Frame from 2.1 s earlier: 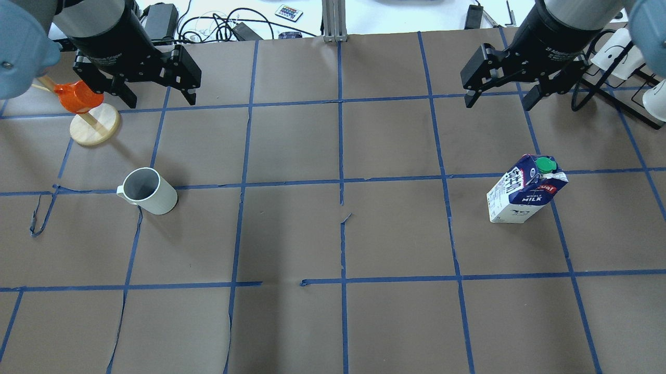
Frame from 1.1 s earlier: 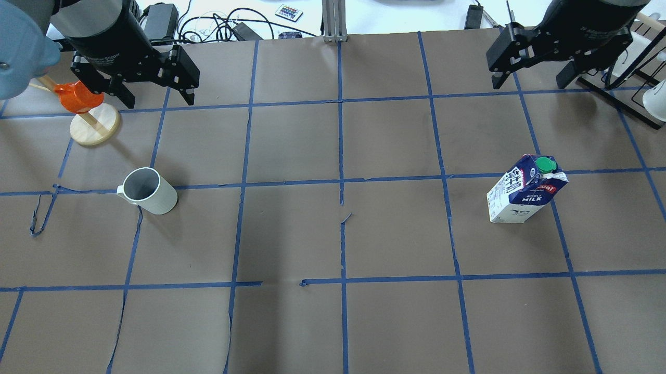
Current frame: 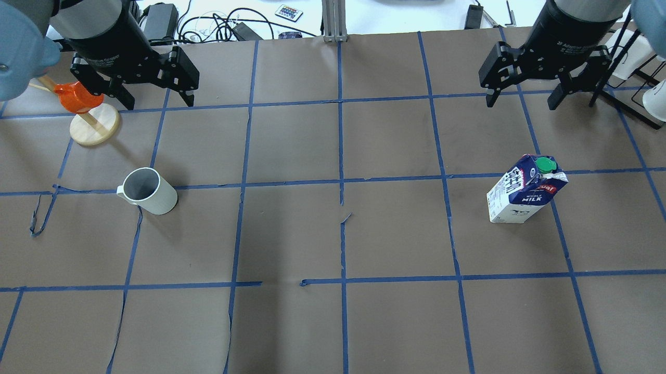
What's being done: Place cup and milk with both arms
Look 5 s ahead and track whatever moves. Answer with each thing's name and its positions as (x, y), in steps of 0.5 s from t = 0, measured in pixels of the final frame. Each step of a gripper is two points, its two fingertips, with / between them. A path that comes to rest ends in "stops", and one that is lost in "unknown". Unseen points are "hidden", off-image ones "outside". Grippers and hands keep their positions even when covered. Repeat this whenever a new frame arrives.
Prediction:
robot's left gripper: (135, 106)/(190, 102) (135, 106)/(190, 103) (136, 108)/(190, 104) (136, 108)/(191, 104) (136, 108)/(191, 104) (137, 109)/(191, 105) (136, 105)/(190, 101) (135, 109)/(185, 105) (144, 142)/(185, 140) (154, 181)/(189, 179) (159, 191)/(189, 189)
robot's right gripper: (491, 103)/(548, 105) (483, 103)/(540, 107) (488, 99)/(545, 101) (488, 102)/(545, 105) (488, 104)/(545, 107) (489, 105)/(546, 107) (484, 108)/(542, 108) (483, 113)/(540, 112) (489, 113)/(546, 113) (527, 110)/(584, 107) (555, 119)/(610, 114)

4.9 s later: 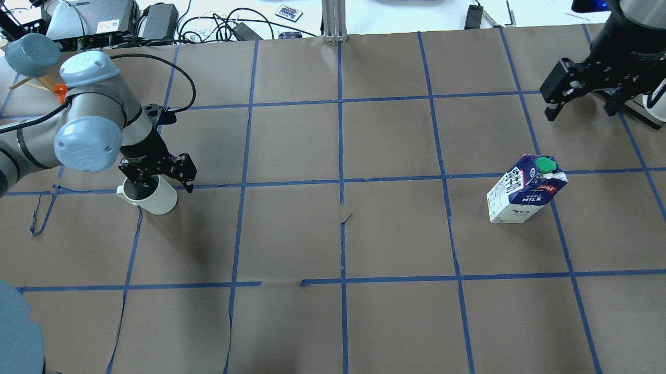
white mug: (149, 191) (152, 187) (172, 181) (234, 171) (297, 161) (323, 188) (342, 208) stops
robot's left gripper: (158, 190)/(191, 188) (166, 189)/(174, 188) (171, 170)/(173, 170) (241, 149)/(242, 148) (323, 147)/(324, 146) (358, 162)/(359, 161) (358, 196)/(359, 195) (350, 199)/(367, 190) (324, 164)/(364, 144) (247, 115)/(296, 102) (166, 106)/(221, 98)
robot's right gripper: (551, 116)/(606, 111) (568, 123)/(622, 120) (571, 126)/(625, 121) (565, 132)/(616, 128) (553, 140)/(602, 137) (544, 147)/(590, 145) (538, 152)/(583, 150) (526, 152)/(569, 153) (519, 154)/(562, 157) (521, 159)/(561, 161) (533, 163)/(552, 163)

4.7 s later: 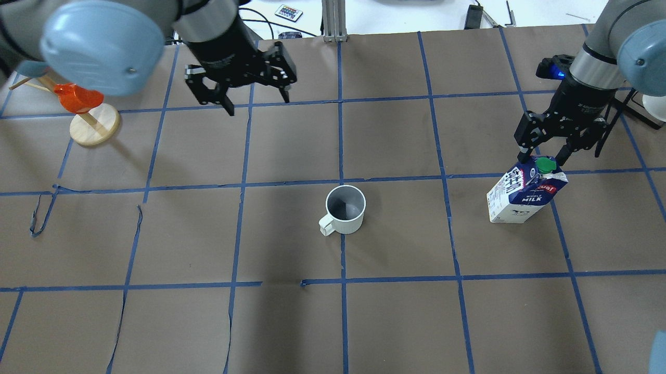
blue and white milk carton: (526, 190) (517, 180) (509, 171) (486, 164) (442, 162) (405, 164) (390, 175) (385, 183) stops
robot's left gripper: (205, 106)/(256, 95) (153, 109)/(208, 103) (135, 98)/(190, 91) stops
robot's right gripper: (525, 162)/(555, 163) (537, 161)/(554, 161) (532, 147)/(548, 147) (491, 136)/(508, 136) (444, 135)/(460, 136) (399, 140)/(414, 141) (381, 154)/(397, 154) (381, 162)/(396, 162) (377, 159)/(405, 159) (403, 123)/(450, 124) (456, 96)/(511, 94)

